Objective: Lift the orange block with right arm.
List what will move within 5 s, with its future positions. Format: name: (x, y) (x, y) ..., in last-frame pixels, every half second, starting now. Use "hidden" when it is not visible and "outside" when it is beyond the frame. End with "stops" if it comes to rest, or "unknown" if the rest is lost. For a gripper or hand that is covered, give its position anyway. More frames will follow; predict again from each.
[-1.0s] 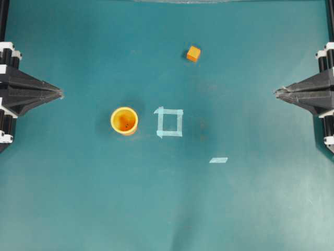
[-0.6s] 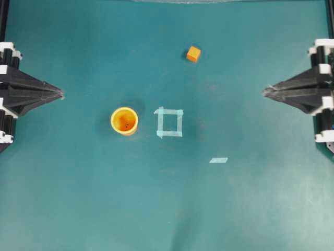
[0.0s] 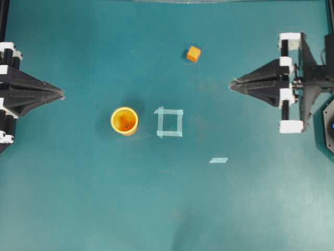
orange block: (194, 54) (194, 54) (194, 54) (194, 54) (194, 54) (194, 54) (194, 54) (194, 54) (194, 54) (194, 53) (198, 46)
robot's left gripper: (47, 92) (48, 93) (48, 93) (48, 93) (48, 93) (48, 93) (49, 93) (49, 94) (50, 95) stops
robot's right gripper: (245, 85) (219, 67) (193, 51) (189, 47) (196, 51) (195, 49) (197, 52) (195, 53) (196, 51) (196, 52) (200, 43)

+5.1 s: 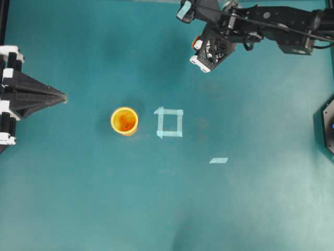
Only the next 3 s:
orange block: (198, 44) (199, 26) (202, 15) (207, 11) (204, 7) stops
robot's right gripper: (203, 41) (205, 24) (210, 13) (215, 9) (213, 4) stops

